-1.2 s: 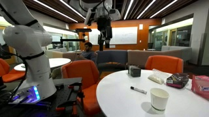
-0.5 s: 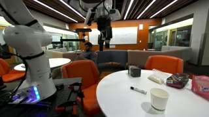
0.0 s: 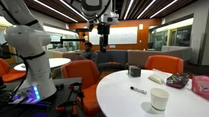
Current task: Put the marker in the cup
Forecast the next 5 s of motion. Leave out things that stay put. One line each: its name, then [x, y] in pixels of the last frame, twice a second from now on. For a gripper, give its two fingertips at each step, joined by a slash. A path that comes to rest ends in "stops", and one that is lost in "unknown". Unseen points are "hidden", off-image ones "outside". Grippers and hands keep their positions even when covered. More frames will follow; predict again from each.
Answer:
white marker with black cap: [138, 90] [138, 90] [138, 90] [138, 90] [138, 90] [138, 90] [138, 90] [138, 88] [135, 82] [132, 75] [136, 74]
gripper: [105, 53]/[102, 52] [114, 57]/[114, 54] [120, 66]/[122, 63] [127, 76]/[130, 71] [129, 82]/[132, 77] [131, 87]/[134, 82] [132, 90]/[135, 86] [134, 89]/[134, 88] [131, 84]/[132, 83] [127, 74]/[128, 73] [129, 68]/[130, 67]

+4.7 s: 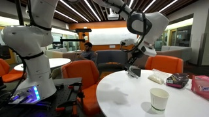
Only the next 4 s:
white marker with black cap: [131, 73] [138, 75] [146, 77] [150, 83] [152, 87] [155, 90] [157, 94] [159, 97] [159, 97]
gripper: [125, 70]/[126, 69] [131, 68]/[132, 67] [139, 73]/[140, 71] [143, 79]/[144, 78] [146, 82]/[148, 81] [147, 85]/[154, 80] [149, 82]/[158, 74] [150, 82]/[155, 74] [145, 77]/[147, 71]

